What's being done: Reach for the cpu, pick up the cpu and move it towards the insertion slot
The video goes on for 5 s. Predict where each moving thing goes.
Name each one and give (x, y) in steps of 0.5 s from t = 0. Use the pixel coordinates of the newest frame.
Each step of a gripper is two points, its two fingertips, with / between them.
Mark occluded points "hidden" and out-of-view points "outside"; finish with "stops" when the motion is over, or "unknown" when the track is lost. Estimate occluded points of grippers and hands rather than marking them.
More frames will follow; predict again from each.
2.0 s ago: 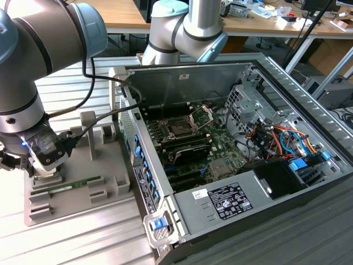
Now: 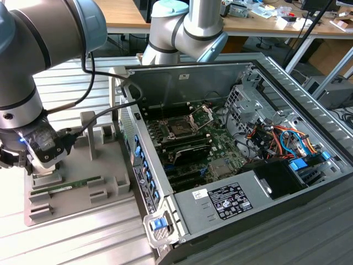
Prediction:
silver square CPU: (45, 168) (44, 167) (44, 166) (43, 165) (42, 163) (42, 162) (41, 161) (40, 159) (39, 158) (38, 156) (37, 154)
gripper: (55, 163)/(32, 169) (55, 162)/(31, 168) (55, 162)/(31, 167) (55, 161)/(31, 167) (54, 160)/(30, 166) (54, 159)/(29, 164) (53, 157)/(28, 163) (53, 156)/(28, 162) (52, 155)/(27, 160) (51, 152)/(26, 158) (50, 150)/(24, 156)

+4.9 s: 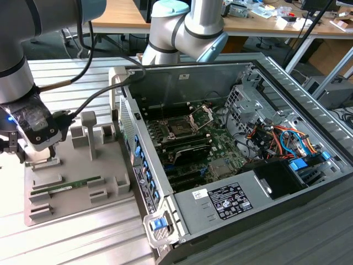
silver square CPU: (37, 154) (36, 152) (35, 150) (34, 147) (33, 145) (31, 142) (30, 139) (28, 136) (27, 133) (25, 128) (23, 124)
gripper: (51, 151)/(25, 156) (50, 148)/(23, 154) (49, 146)/(22, 152) (48, 144)/(21, 149) (47, 142)/(20, 147) (46, 139)/(18, 145) (45, 135)/(16, 141) (44, 133)/(14, 138) (42, 130)/(13, 135) (41, 126)/(11, 131) (39, 121)/(8, 127)

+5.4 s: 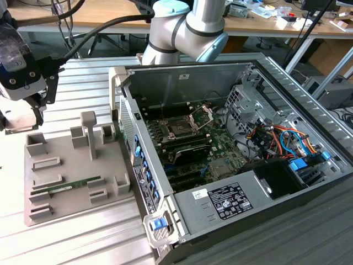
silver square CPU: (21, 121) (19, 117) (16, 114) (15, 111) (17, 110) (20, 110) (24, 109) (31, 108) (37, 107) (42, 107) (48, 106)
gripper: (38, 119)/(6, 124) (37, 115)/(4, 120) (35, 111)/(2, 116) (34, 108)/(0, 113) (34, 108)/(0, 113) (37, 107)/(4, 112) (43, 107)/(10, 112) (49, 106)/(16, 111) (55, 106)/(23, 110) (64, 105)/(33, 109) (66, 104)/(36, 109)

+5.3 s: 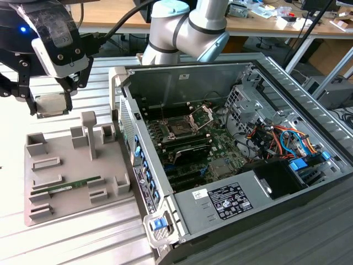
silver square CPU: (52, 105) (54, 105) (57, 105) (61, 104) (64, 104) (69, 103) (73, 103) (75, 103) (79, 102) (83, 102) (86, 102)
gripper: (68, 104)/(37, 109) (70, 104)/(40, 108) (73, 104)/(43, 108) (76, 103)/(46, 108) (79, 103)/(49, 107) (84, 102)/(55, 107) (87, 102)/(58, 106) (89, 102)/(61, 106) (92, 102)/(64, 106) (97, 101)/(69, 105) (99, 101)/(72, 105)

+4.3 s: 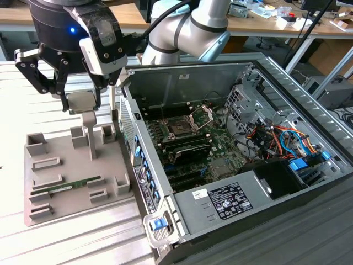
silver square CPU: (82, 102) (85, 102) (88, 101) (91, 101) (94, 100) (98, 100) (101, 99) (106, 99) (111, 99) (115, 98) (120, 98)
gripper: (95, 101)/(68, 105) (98, 101)/(70, 105) (101, 101)/(74, 105) (104, 100)/(77, 104) (107, 100)/(80, 104) (110, 100)/(84, 104) (114, 99)/(88, 103) (118, 99)/(93, 103) (122, 98)/(97, 102) (126, 98)/(101, 102) (131, 98)/(107, 101)

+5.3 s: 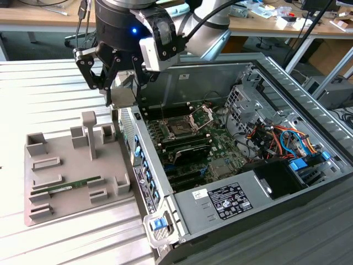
silver square CPU: (122, 98) (127, 97) (131, 96) (134, 96) (139, 96) (143, 96) (148, 96) (152, 96) (157, 96) (161, 96) (164, 96)
gripper: (134, 97)/(109, 101) (138, 97)/(114, 100) (141, 96)/(118, 100) (144, 96)/(121, 100) (148, 96)/(125, 99) (153, 95)/(130, 99) (158, 95)/(136, 99) (162, 95)/(140, 99) (166, 95)/(145, 99) (170, 95)/(149, 99) (173, 96)/(152, 99)

